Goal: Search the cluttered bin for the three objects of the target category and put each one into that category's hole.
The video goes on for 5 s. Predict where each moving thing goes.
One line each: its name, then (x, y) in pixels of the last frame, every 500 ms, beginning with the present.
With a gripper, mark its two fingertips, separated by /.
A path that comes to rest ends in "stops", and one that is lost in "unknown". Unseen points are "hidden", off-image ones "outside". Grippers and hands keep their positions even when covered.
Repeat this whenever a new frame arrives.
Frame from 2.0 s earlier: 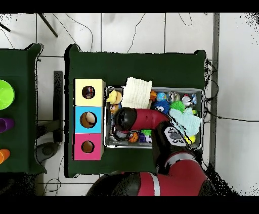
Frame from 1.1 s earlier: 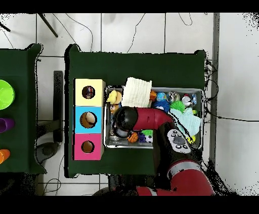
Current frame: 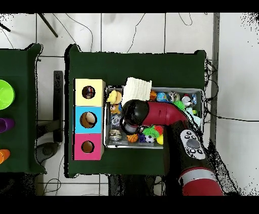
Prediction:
gripper: (132, 128)/(132, 128) (137, 126)/(137, 126) (141, 121)/(141, 121) (143, 117)/(143, 117) (147, 115)/(147, 115) (151, 114)/(151, 114) (156, 113)/(156, 113) (159, 111)/(159, 111) (159, 108)/(159, 108) (161, 106)/(161, 106) (165, 103)/(165, 103)

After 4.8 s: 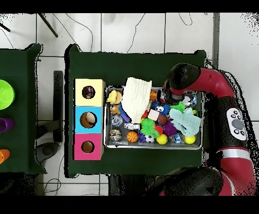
gripper: (163, 105)/(163, 105) (168, 102)/(168, 102) (174, 104)/(174, 104) (179, 106)/(179, 106) (184, 108)/(184, 108) (188, 108)/(188, 108) (190, 110)/(190, 110) (189, 111)/(192, 111) (186, 113)/(193, 112) (186, 113)/(193, 113) (185, 118)/(193, 117)

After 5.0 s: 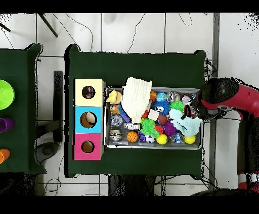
gripper: (186, 117)/(193, 117) (184, 121)/(191, 121) (182, 123)/(189, 122) (180, 122)/(187, 121) (180, 120)/(187, 119) (181, 116)/(188, 115) (181, 116)/(188, 115) (178, 118)/(185, 117) (178, 119)/(185, 117) (177, 120)/(184, 119) (179, 121)/(186, 120)

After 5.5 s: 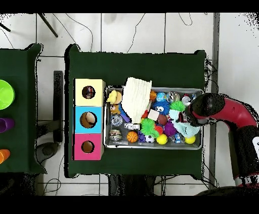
light blue cloth: (185, 123) (185, 123) (185, 123) (184, 122) (183, 122) (179, 123) (174, 127) (168, 128) (164, 128) (159, 128) (154, 129)
gripper: (179, 121)/(186, 120) (183, 119)/(183, 119) (183, 119)/(183, 119) (183, 119)/(183, 119) (180, 117)/(180, 117) (174, 121)/(174, 121) (169, 125)/(169, 125) (162, 127)/(162, 127) (159, 124)/(159, 124) (154, 125)/(154, 125) (146, 128)/(146, 128)

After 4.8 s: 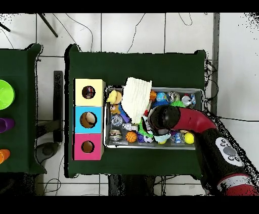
light blue cloth: (157, 129) (152, 130) (151, 131) stops
gripper: (149, 127)/(149, 127) (142, 130)/(142, 130) (142, 131)/(142, 131) (143, 131)/(143, 131) (138, 133)/(146, 132) (138, 134)/(145, 132) (137, 133)/(145, 131) (137, 127)/(144, 126) (137, 121)/(145, 120) (142, 117)/(150, 117) (150, 115)/(158, 115)

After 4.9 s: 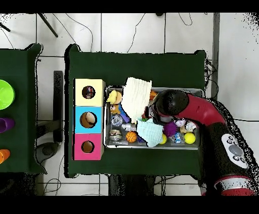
gripper: (148, 115)/(156, 115) (155, 116)/(163, 116) (162, 117)/(170, 117) (166, 120)/(173, 120) (167, 122)/(174, 122) (167, 123)/(174, 123) (167, 122)/(174, 122) (166, 121)/(173, 121) stops

